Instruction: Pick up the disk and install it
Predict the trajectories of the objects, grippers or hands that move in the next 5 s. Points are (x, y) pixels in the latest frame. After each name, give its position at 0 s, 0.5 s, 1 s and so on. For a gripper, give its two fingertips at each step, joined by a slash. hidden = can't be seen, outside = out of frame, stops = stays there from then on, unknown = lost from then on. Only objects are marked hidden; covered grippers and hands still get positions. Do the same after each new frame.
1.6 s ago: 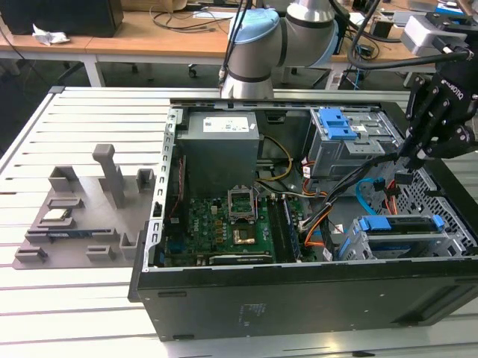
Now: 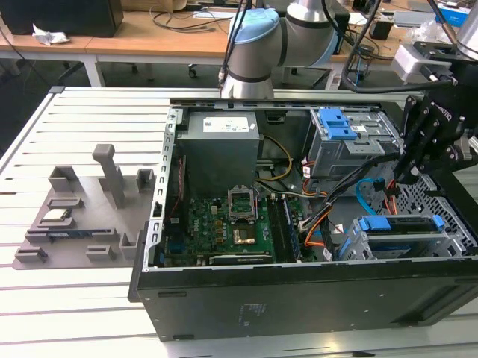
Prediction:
red and orange power cable with black plug: (396, 189) (395, 191) (395, 192) (394, 194) (403, 204) (407, 207) stops
gripper: (401, 170)/(407, 180) (402, 171)/(407, 179) (403, 173)/(405, 176) (407, 180)/(409, 183) (422, 208)/(424, 212) (421, 208)/(423, 211) (420, 208)/(422, 212) (419, 209)/(421, 213) (418, 212)/(420, 216) (416, 210)/(421, 218) (424, 198)/(429, 206)

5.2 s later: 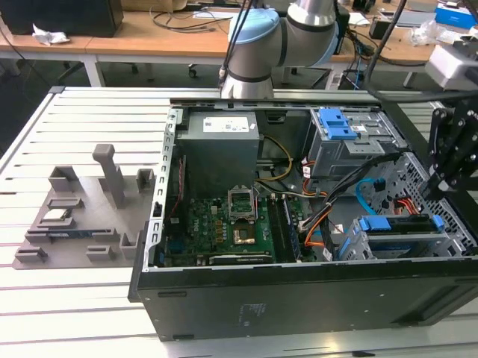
gripper: (429, 189)/(431, 192) (432, 184)/(432, 184) (432, 184)/(433, 184) (430, 180)/(435, 188) (418, 178)/(422, 186) (389, 171)/(393, 178) (382, 174)/(386, 181) (380, 179)/(385, 186) (378, 182)/(383, 190) stops

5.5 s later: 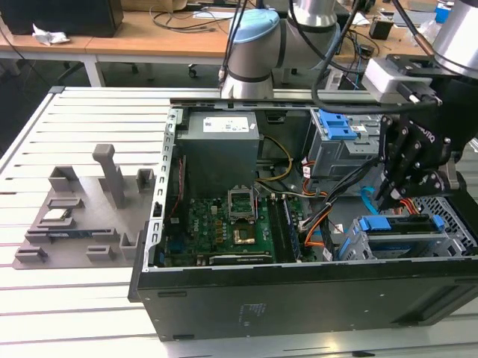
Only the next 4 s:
blue SATA data cable: (371, 199) (378, 200) (382, 200) (384, 200) stops
gripper: (385, 197)/(387, 201) (396, 204)/(398, 208) (402, 206)/(404, 210) (407, 208)/(410, 211) (409, 209)/(411, 212) (408, 210)/(410, 214) (407, 211)/(409, 215) (406, 209)/(411, 217) (409, 201)/(416, 212)

